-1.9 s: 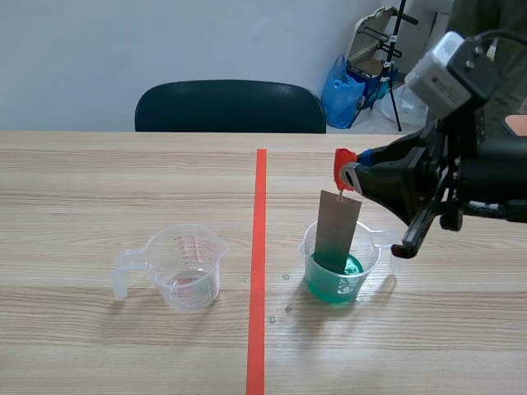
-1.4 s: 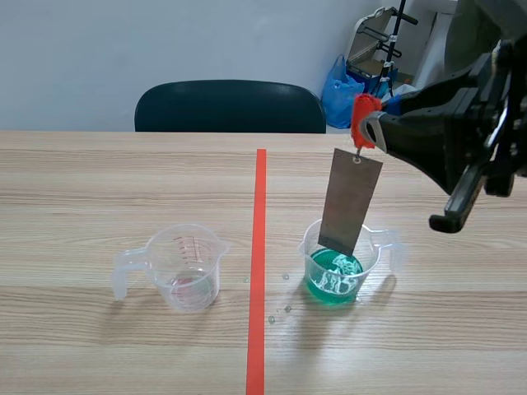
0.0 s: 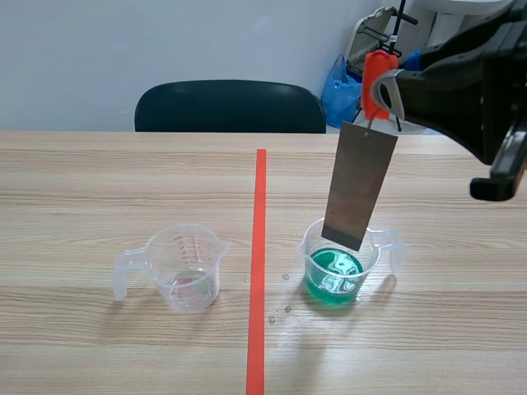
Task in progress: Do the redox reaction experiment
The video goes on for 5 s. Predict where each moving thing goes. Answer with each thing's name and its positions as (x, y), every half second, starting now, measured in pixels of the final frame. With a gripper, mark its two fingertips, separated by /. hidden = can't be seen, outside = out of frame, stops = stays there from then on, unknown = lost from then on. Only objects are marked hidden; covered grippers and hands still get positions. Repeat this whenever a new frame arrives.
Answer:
robot's left gripper: outside outside outside outside outside outside outside outside outside outside (134, 196)/(134, 196)

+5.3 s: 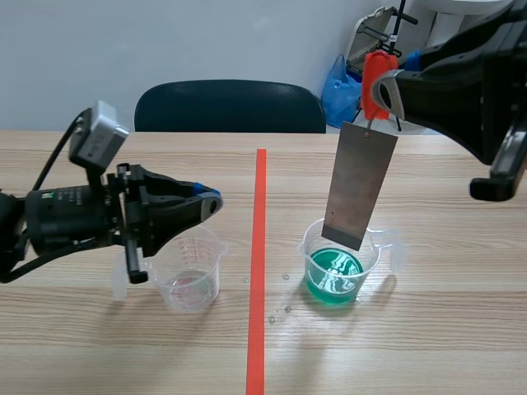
robot's left gripper: (208, 191)/(208, 191) (289, 210)/(289, 210) (289, 210)/(289, 210) (139, 206)/(139, 206) outside outside outside outside outside stops

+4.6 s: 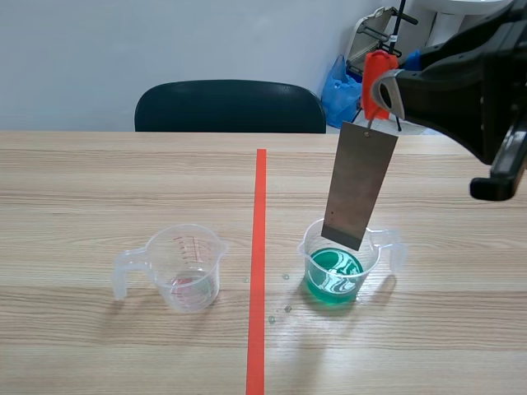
metal plate with red handle: (363, 164) (363, 164) (361, 162) (361, 157) (360, 153) (346, 145) (279, 126) (233, 132) (192, 144) (152, 156) (155, 157)
robot's right gripper: (386, 83)/(388, 82) (386, 83)/(388, 82) (386, 82)/(388, 80) (386, 81)/(387, 79) (386, 81)/(387, 79) (380, 64)/(382, 62) (290, 38)/(291, 36) (173, 35)/(175, 33) (135, 50)/(137, 49) (138, 68)/(140, 66) (139, 69)/(141, 67)

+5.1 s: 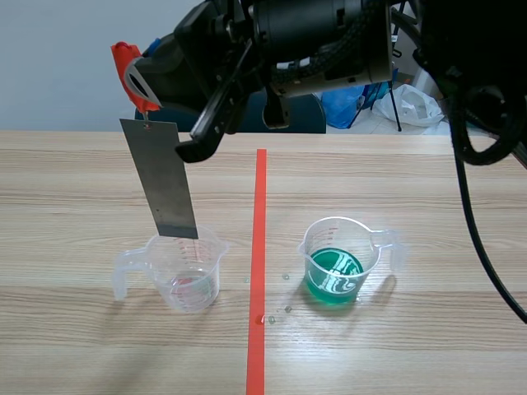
metal plate with red handle: (156, 158) (155, 159) (154, 157) (153, 157) (152, 155) (152, 155) (152, 155) (155, 169) (163, 204) (173, 238) (179, 245)
robot's right gripper: (141, 72)/(143, 70) (141, 72)/(143, 70) (140, 70)/(141, 68) (140, 70)/(141, 68) (140, 69)/(141, 68) (138, 67)/(140, 65) (138, 67)/(140, 65) (138, 68)/(140, 66) (148, 123)/(149, 121) (168, 174)/(169, 173) (170, 187)/(171, 185)

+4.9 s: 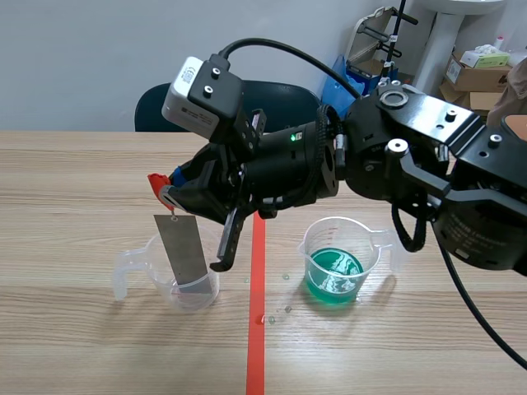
metal plate with red handle: (179, 245) (177, 244) (175, 253) (174, 263) stops
robot's right gripper: (169, 188)/(170, 186) (164, 189)/(165, 187) (164, 200)/(170, 183) (156, 241)/(175, 165) (151, 245)/(173, 160) (150, 245)/(173, 159) (150, 245)/(173, 159) (150, 245)/(173, 159) (150, 245)/(173, 159) (147, 244)/(170, 159) (142, 243)/(166, 157)

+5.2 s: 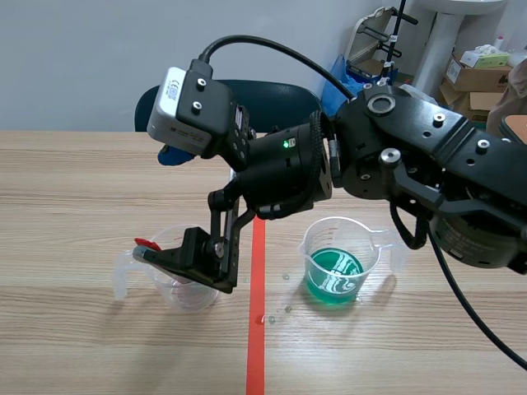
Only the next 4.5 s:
metal plate with red handle: (171, 266) (171, 266) (171, 270) (171, 277) stops
robot's right gripper: (142, 243)/(166, 157) (142, 243)/(166, 157) (116, 297)/(145, 192) (197, 202)/(255, 114) (359, 165)/(424, 104) (365, 158)/(435, 92) (366, 160)/(435, 95) (366, 167)/(435, 101) stops

